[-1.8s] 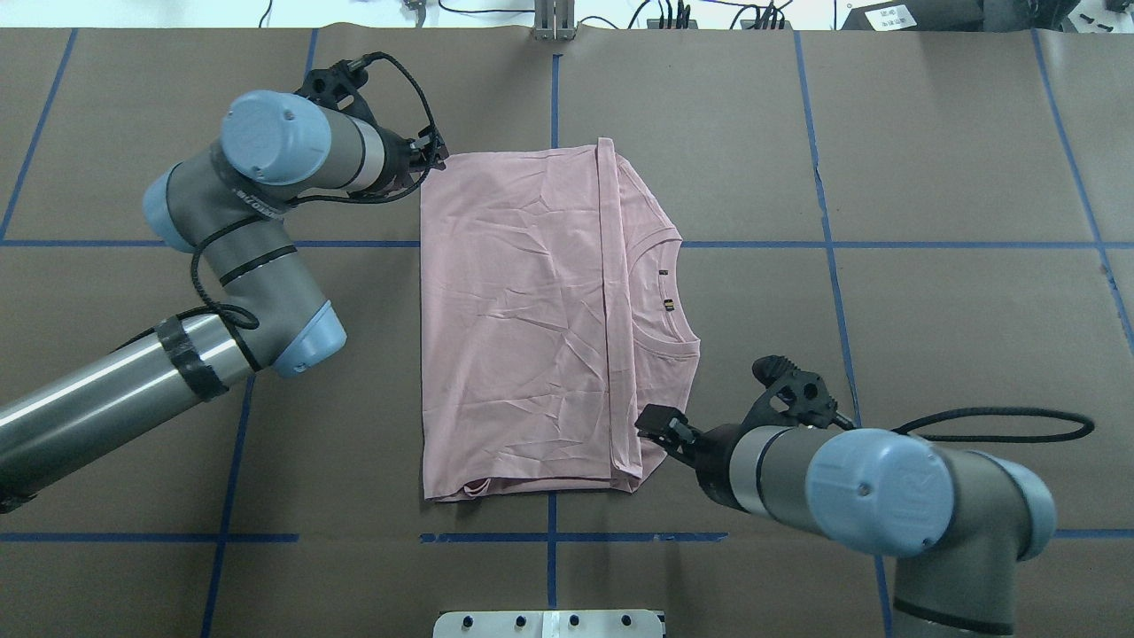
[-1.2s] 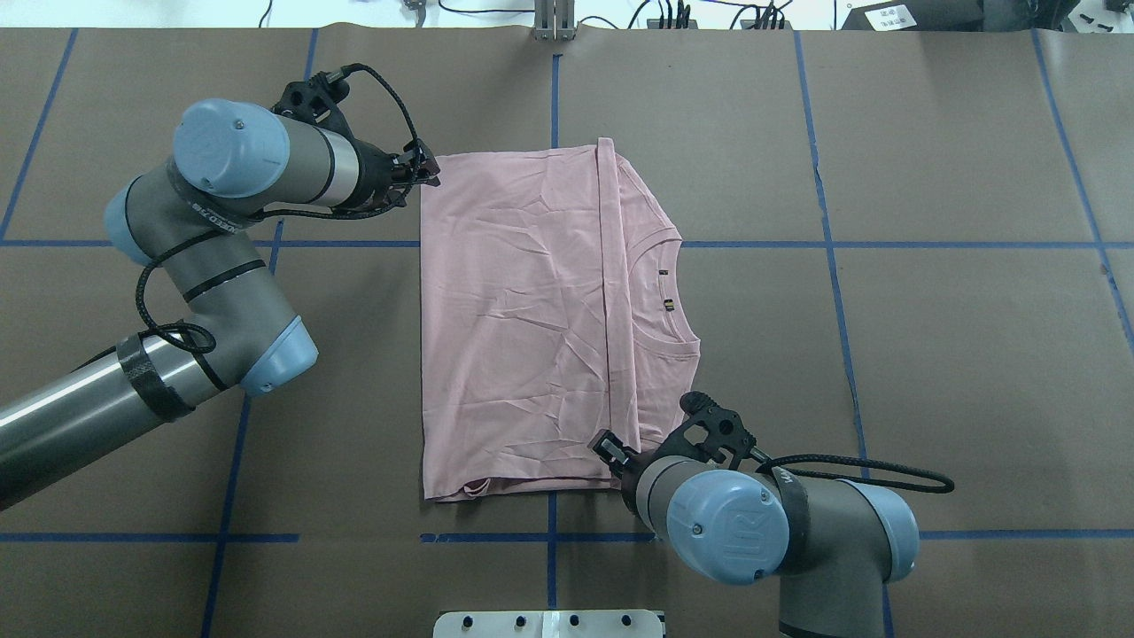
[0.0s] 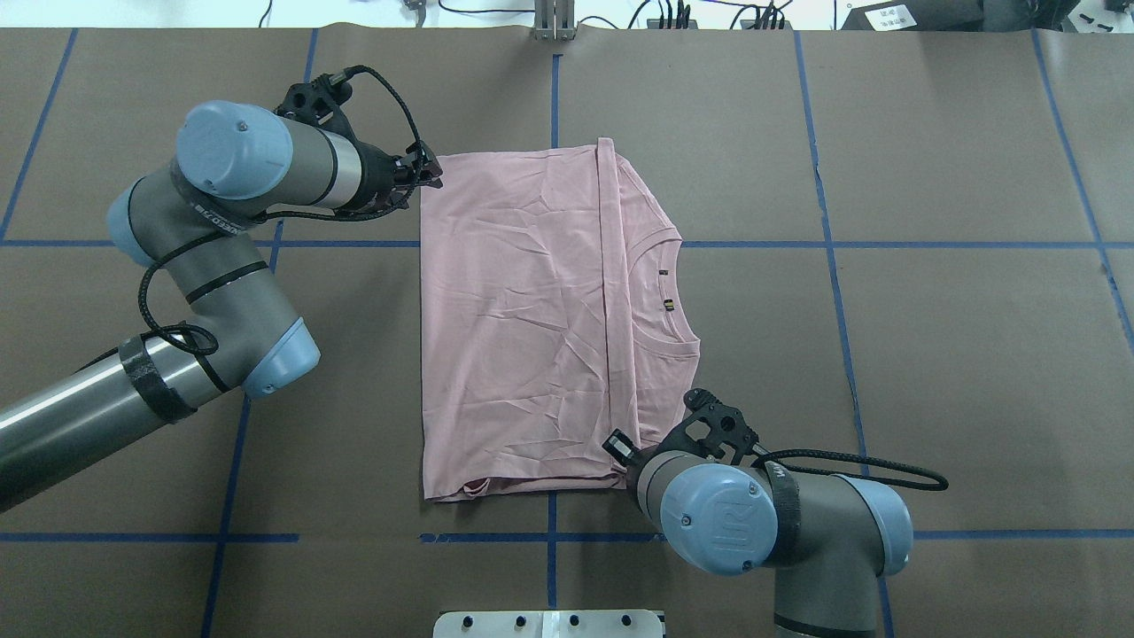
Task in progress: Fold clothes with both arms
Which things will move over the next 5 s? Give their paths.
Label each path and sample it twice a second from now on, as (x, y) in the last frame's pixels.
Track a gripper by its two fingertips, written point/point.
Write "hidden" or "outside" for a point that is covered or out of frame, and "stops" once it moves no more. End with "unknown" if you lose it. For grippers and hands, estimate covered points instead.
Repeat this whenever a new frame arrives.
pink t-shirt: (547, 323) (547, 323) (547, 323) (547, 324) (547, 324) (547, 325) (549, 331) (552, 350) (556, 368) (558, 373) (556, 344)
robot's left gripper: (408, 200)/(439, 180) (407, 200)/(439, 181) (419, 232)/(451, 211) (417, 365)/(457, 339) (409, 442)/(450, 417) (414, 476)/(452, 455) (421, 498)/(452, 481) (432, 489)/(433, 488) (435, 489)/(437, 488) (429, 457)/(430, 456) (419, 316)/(420, 315)
robot's right gripper: (634, 463)/(638, 466) (635, 463)/(636, 464) (637, 463)/(638, 463) (640, 462)/(641, 463) (641, 463)/(642, 464) (640, 465)/(641, 465) (639, 465)/(640, 466) (639, 465)/(640, 466) (651, 477)/(652, 478) (673, 455)/(674, 456) (650, 302)/(651, 303)

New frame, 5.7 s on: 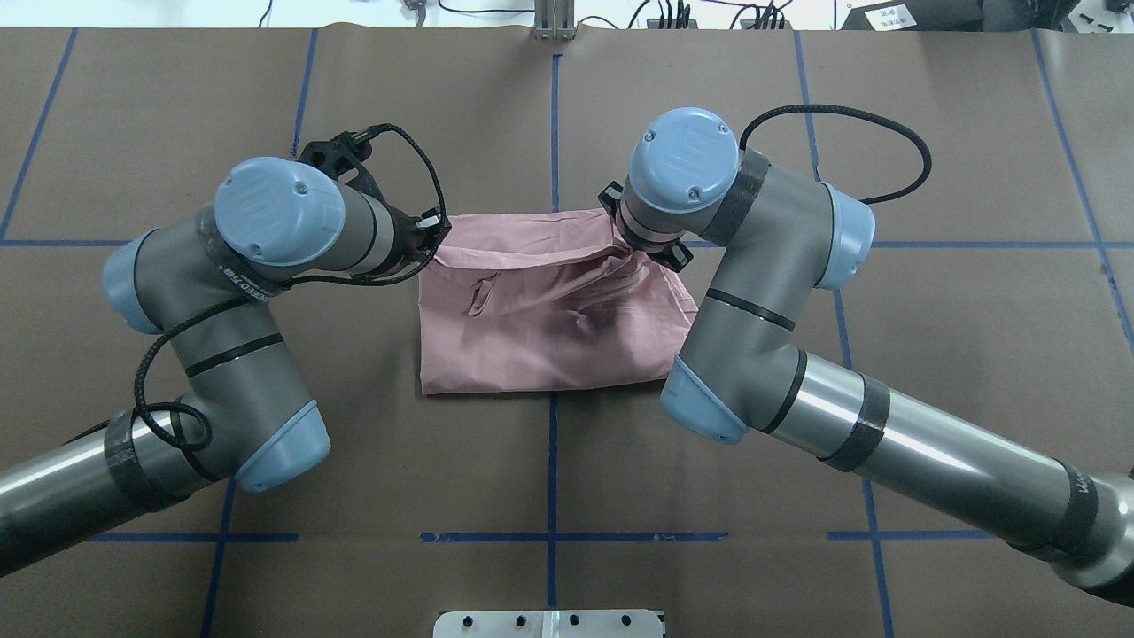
robot's left gripper: (426, 252)/(427, 251) (431, 232)/(432, 231) (402, 188)/(417, 181) (358, 163)/(395, 151) (239, 144)/(279, 139) (14, 144)/(54, 152) outside outside outside outside outside
robot's right gripper: (636, 243)/(637, 243) (642, 237)/(642, 238) (632, 193)/(645, 203) (662, 110)/(713, 142) (821, 84)/(880, 109) (1064, 98)/(1132, 106) outside outside outside outside outside

